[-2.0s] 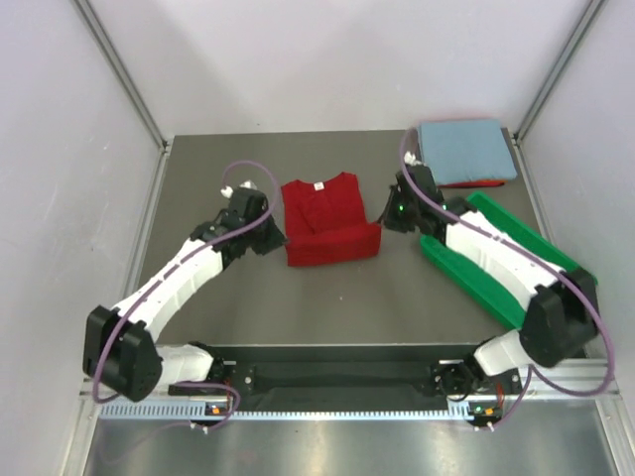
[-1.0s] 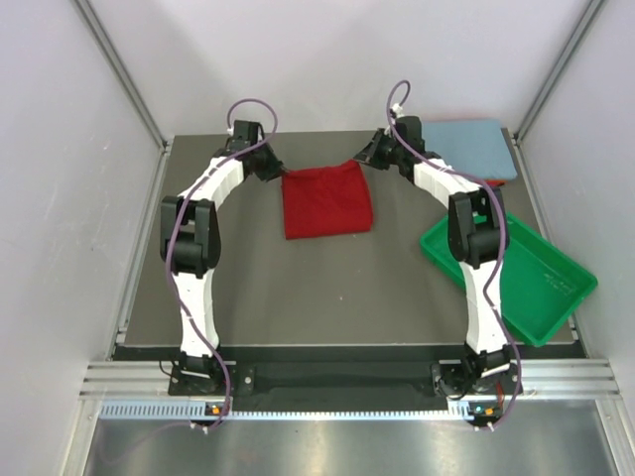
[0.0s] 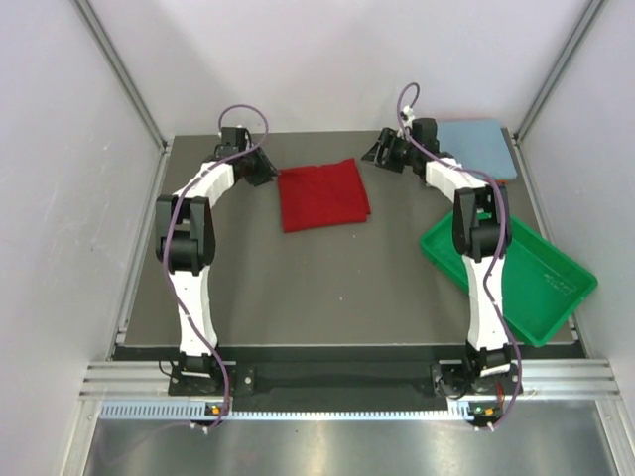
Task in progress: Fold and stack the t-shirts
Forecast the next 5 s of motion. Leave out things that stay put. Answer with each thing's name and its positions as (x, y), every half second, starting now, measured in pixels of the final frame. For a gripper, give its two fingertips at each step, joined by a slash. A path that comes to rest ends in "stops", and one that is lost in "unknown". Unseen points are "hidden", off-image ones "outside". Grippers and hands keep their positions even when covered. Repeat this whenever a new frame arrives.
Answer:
dark red t-shirt: (323, 195) (323, 196) (322, 198) (322, 202) (326, 213) stops
robot's left gripper: (273, 179)/(279, 174) (286, 178)/(291, 174) (272, 200)/(280, 196) (280, 224)/(287, 219) (291, 235)/(291, 235) (277, 219)/(285, 217) (287, 196)/(294, 194) (289, 196)/(295, 194) (272, 182)/(281, 179) (274, 222)/(282, 218) (283, 246)/(286, 244)
robot's right gripper: (361, 160)/(374, 165) (354, 187)/(367, 189) (354, 206)/(358, 207) (350, 213)/(359, 216) (357, 230)/(359, 231) (360, 228)/(372, 231) (364, 230)/(378, 233) (362, 238)/(363, 238) (358, 232)/(370, 235) (356, 202)/(372, 204) (352, 209)/(368, 211)

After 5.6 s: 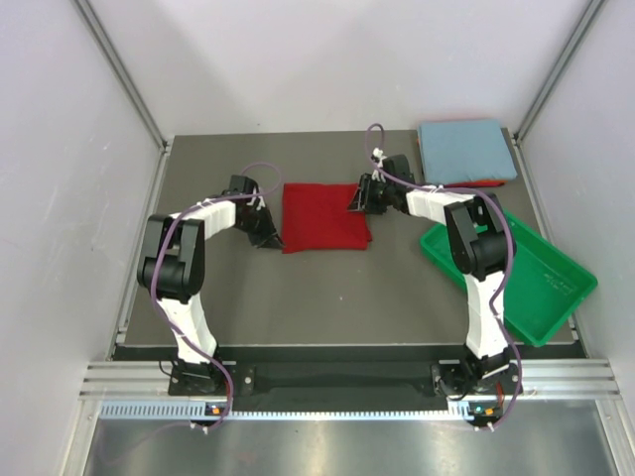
dark red t-shirt: (325, 216) (325, 216) (338, 207) (362, 194) (398, 178) (432, 156) (450, 142) (455, 143) stops
robot's left gripper: (283, 246)/(283, 246) (266, 223)/(271, 221) (254, 229)/(261, 227) (255, 229)/(261, 227) (255, 230)/(262, 228) (256, 232)/(264, 230) (256, 233)/(264, 230) (259, 236)/(266, 234) (261, 238)/(268, 235) (263, 238)/(270, 235) (269, 237)/(277, 234)
robot's right gripper: (348, 210)/(355, 211) (352, 211)/(352, 212) (362, 195)/(362, 195) (382, 176)/(382, 176) (420, 148)/(420, 148) (441, 125)/(441, 125) (468, 117)/(468, 117) (488, 132)/(488, 132) (486, 132)/(487, 132) (488, 131)/(498, 130) (495, 124)/(521, 124)

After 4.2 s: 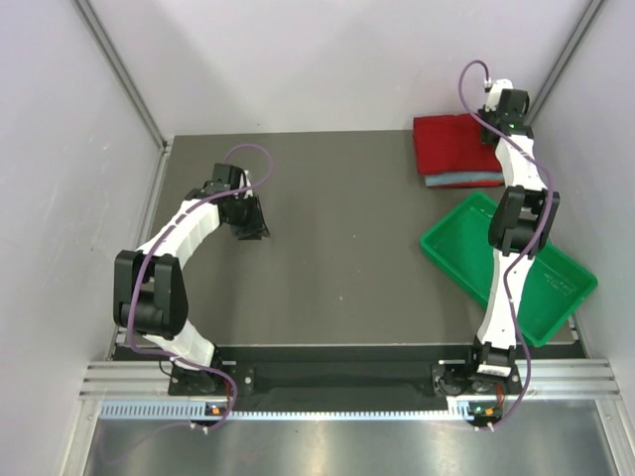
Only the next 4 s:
robot's left gripper: (262, 237)/(269, 235) (265, 238)/(272, 235) (271, 233)/(279, 230) (272, 233)/(280, 230) (271, 224)/(279, 221) (270, 224)/(278, 221) (271, 215)/(279, 212) (248, 178)/(275, 175) (246, 193)/(272, 192)
robot's right gripper: (487, 134)/(488, 134) (487, 135)/(509, 134) (502, 128)/(507, 128) (497, 165)/(501, 165) (479, 140)/(481, 141) (419, 178)/(420, 178) (419, 167)/(422, 167) (400, 188)/(431, 186) (415, 204)/(445, 203)

